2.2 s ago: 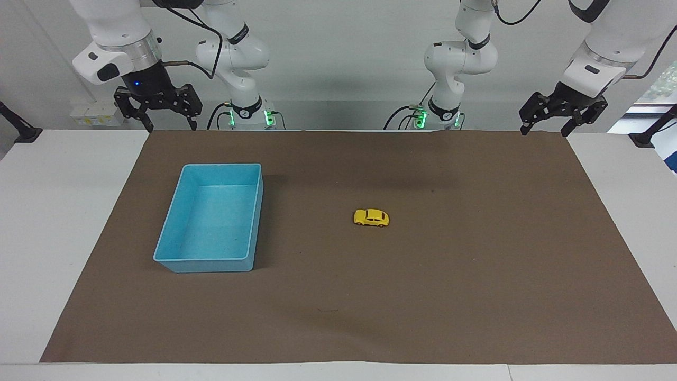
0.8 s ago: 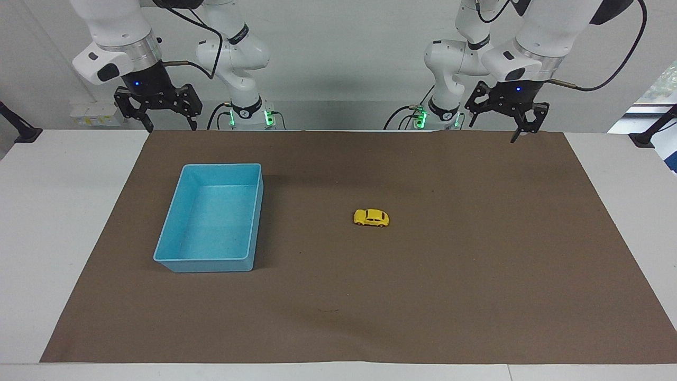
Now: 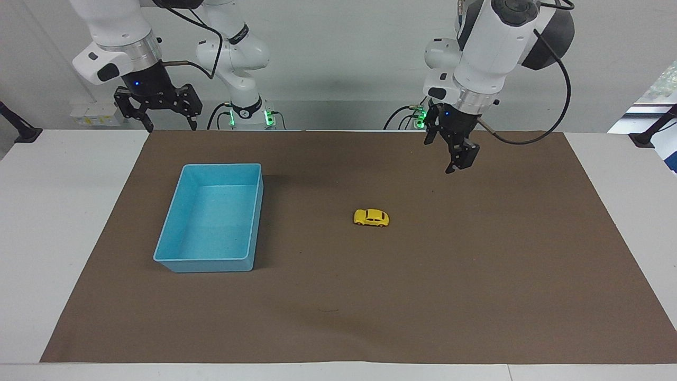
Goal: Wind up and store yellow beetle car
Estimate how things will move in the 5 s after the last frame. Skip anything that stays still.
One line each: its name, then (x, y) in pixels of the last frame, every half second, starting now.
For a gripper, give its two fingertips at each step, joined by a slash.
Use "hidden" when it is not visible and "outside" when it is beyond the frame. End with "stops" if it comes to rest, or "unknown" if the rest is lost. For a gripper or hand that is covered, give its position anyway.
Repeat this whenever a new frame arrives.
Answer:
yellow toy beetle car: (371, 218) (371, 218) (371, 218) (371, 218) (371, 218) (372, 217) (382, 218) (395, 220) (418, 223) (434, 225) (390, 222)
robot's left gripper: (429, 147)/(448, 173) (406, 172)/(416, 198) (380, 189)/(385, 214) (372, 195)/(376, 218) (375, 209)/(377, 223) (375, 211)/(376, 222) (386, 213)/(388, 224) (406, 215)/(408, 227) (430, 220)/(432, 231) (444, 222)/(447, 233) (455, 198)/(463, 223)

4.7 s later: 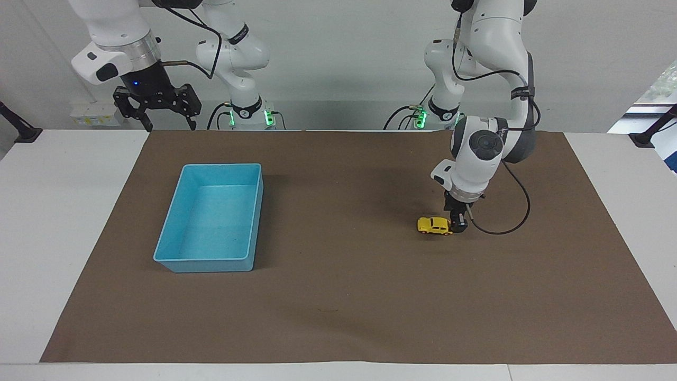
yellow toy beetle car: (435, 225) (352, 219) (295, 213) (285, 212) stops
robot's left gripper: (447, 213)/(451, 231) (460, 193)/(478, 217) (480, 199)/(516, 208) (516, 174)/(553, 177) (522, 136)/(559, 138) stops
robot's right gripper: (152, 128)/(192, 127) (152, 128)/(193, 126) (154, 124)/(194, 119) (163, 126)/(202, 115) (186, 131)/(216, 110) (220, 155)/(237, 130) (247, 178)/(257, 152) (261, 195)/(267, 170) (270, 205)/(275, 181) (273, 211)/(278, 187) (283, 219)/(286, 196)

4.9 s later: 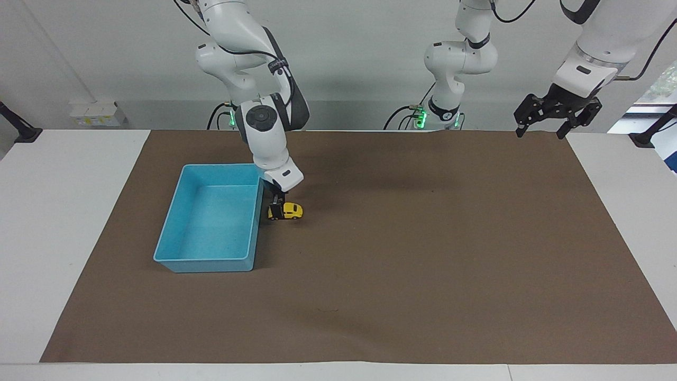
yellow toy beetle car: (285, 212) (285, 212) (286, 212) (291, 212) (295, 209) (271, 198) (230, 198) (220, 201) (220, 207) (222, 211) (226, 214)
robot's right gripper: (281, 217)/(285, 194) (283, 218)/(286, 198) (285, 216)/(286, 204) (289, 215)/(290, 205) (295, 211)/(297, 201) (266, 197)/(270, 186) (226, 200)/(230, 189) (219, 202)/(221, 191) (217, 210)/(219, 199) (222, 215)/(224, 204) (221, 218)/(224, 200)

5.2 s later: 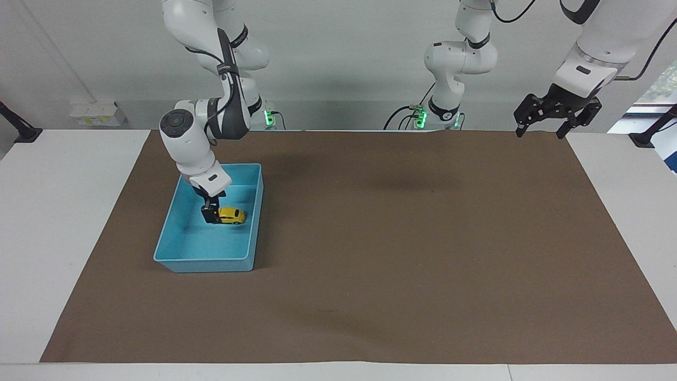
robot's right gripper: (218, 221)/(222, 197) (200, 214)/(210, 187) (169, 193)/(194, 168) (160, 177)/(195, 159) (157, 161)/(196, 152) (155, 143)/(195, 140) (152, 134)/(192, 131) (163, 128)/(204, 124) (175, 124)/(216, 119) (169, 124)/(210, 120) (169, 124)/(210, 120)

